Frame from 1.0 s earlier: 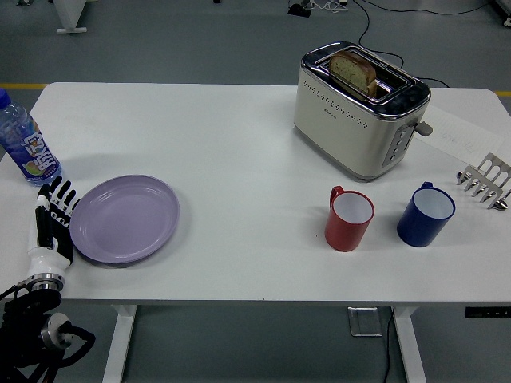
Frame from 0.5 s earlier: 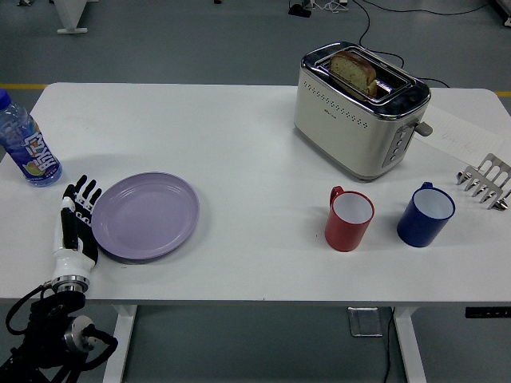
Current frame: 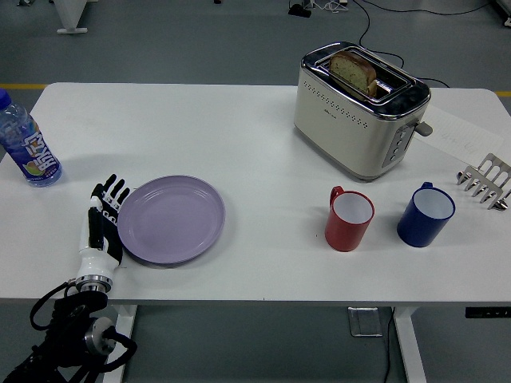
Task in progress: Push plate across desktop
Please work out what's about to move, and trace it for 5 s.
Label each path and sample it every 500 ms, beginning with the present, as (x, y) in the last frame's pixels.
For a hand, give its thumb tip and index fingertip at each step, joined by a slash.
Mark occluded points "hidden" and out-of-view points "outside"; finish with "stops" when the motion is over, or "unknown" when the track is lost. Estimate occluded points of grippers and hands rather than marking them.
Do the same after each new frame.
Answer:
purple plate: (171, 220) (189, 222) (209, 228) (229, 237) (244, 245) (253, 251) stops
black and white robot hand: (99, 186)/(113, 176) (119, 184)/(134, 175) (140, 184)/(156, 175) (160, 185)/(178, 177) (177, 189)/(194, 180) (185, 193)/(203, 184) (175, 187)/(192, 178) (121, 152)/(138, 141) (21, 161)/(37, 129) outside outside

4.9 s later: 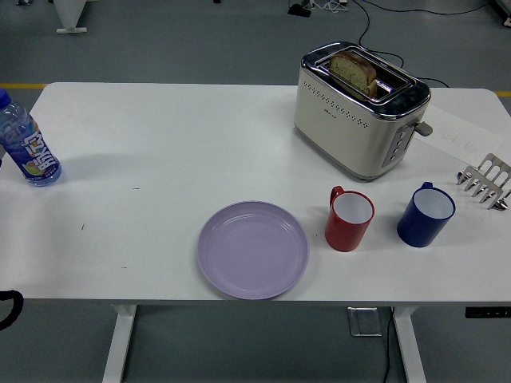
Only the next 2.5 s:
black and white robot hand: outside outside (0, 177)/(14, 151) (0, 177)/(6, 151) (0, 179)/(0, 152) (0, 176)/(1, 150)

